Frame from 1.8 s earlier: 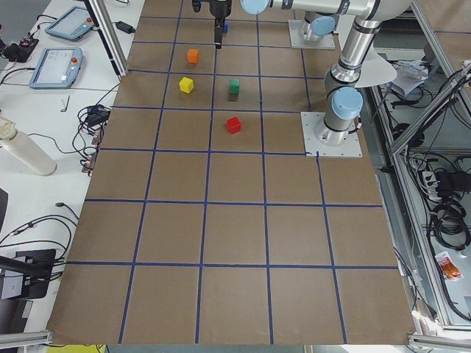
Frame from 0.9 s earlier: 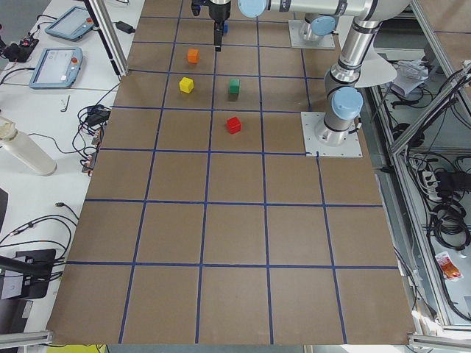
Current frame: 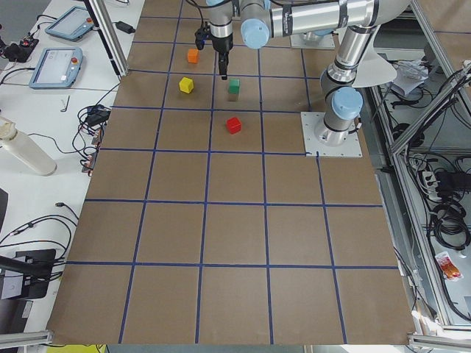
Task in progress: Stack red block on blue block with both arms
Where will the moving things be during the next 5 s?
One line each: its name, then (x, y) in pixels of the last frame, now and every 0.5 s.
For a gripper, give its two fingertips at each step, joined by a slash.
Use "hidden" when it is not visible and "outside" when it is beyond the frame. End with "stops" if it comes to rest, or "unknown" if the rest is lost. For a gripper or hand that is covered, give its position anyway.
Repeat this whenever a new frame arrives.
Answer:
red block: (233, 125) (233, 125) (233, 125) (233, 125) (231, 120) (222, 93) (212, 66) (214, 59) (220, 58) (224, 58) (224, 58)
robot's left gripper: (224, 77)/(226, 62) (234, 118)/(232, 103) (237, 129)/(234, 115) (238, 132)/(234, 119) (235, 131)/(232, 123) (214, 109)/(214, 101) (209, 70)/(211, 62) (218, 62)/(219, 55) (222, 63)/(223, 56) (225, 63)/(226, 57) (223, 60)/(225, 49)

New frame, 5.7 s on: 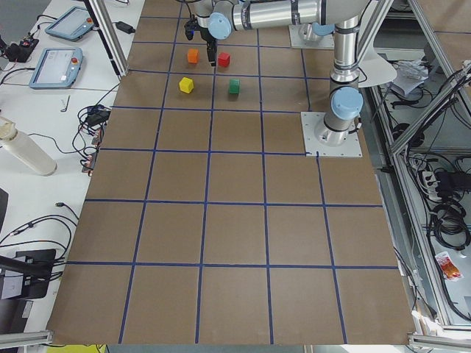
robot's right gripper: (223, 3)/outside (225, 26)/(227, 16) (226, 46)/(229, 36) (225, 58)/(228, 48) (222, 62)/(226, 52) (221, 63)/(226, 54) (222, 63)/(225, 57) (219, 52)/(222, 46) (221, 31)/(221, 25) (225, 16)/(223, 11) (227, 16)/(223, 11)

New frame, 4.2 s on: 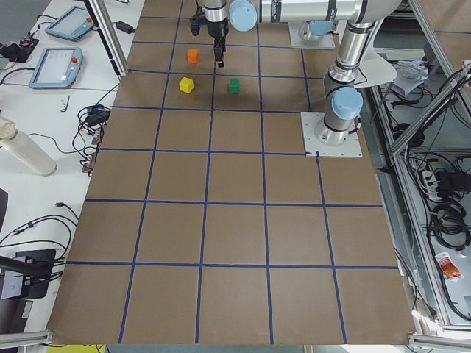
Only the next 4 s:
robot's right gripper: (222, 23)/(221, 17) (227, 16)/(224, 10) (226, 17)/(223, 12) (223, 20)/(221, 14) (224, 21)/(221, 16) (224, 21)/(221, 14) (219, 12)/(216, 3) (217, 5)/outside outside

